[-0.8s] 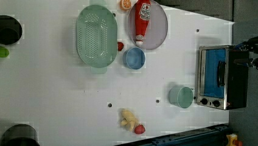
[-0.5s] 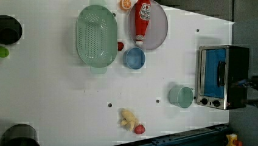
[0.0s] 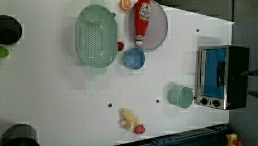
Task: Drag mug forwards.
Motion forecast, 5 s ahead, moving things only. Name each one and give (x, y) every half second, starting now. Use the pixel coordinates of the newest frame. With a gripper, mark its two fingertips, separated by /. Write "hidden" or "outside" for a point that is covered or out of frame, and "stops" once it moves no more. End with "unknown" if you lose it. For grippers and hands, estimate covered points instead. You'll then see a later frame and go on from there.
green mug: (181, 97) (181, 97) (181, 97) (181, 97) (180, 91) (180, 81) (179, 71) (181, 57) (182, 45) (182, 41) (182, 40)
black robot gripper: (241, 74)/(247, 93) (205, 78)/(209, 96) (186, 78)/(190, 95) (181, 83)/(183, 94) (179, 79)/(180, 87) (180, 68)/(180, 74) (180, 58)/(180, 62) (180, 44)/(181, 48) (182, 31)/(183, 35) (181, 27)/(181, 40) (191, 33)/(192, 51)

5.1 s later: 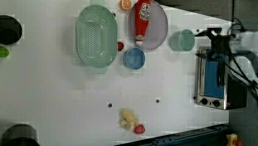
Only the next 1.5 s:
black robot gripper: (194, 36)/(196, 54) (220, 61)/(223, 81) (228, 72)/(233, 92) (232, 78)/(238, 98)

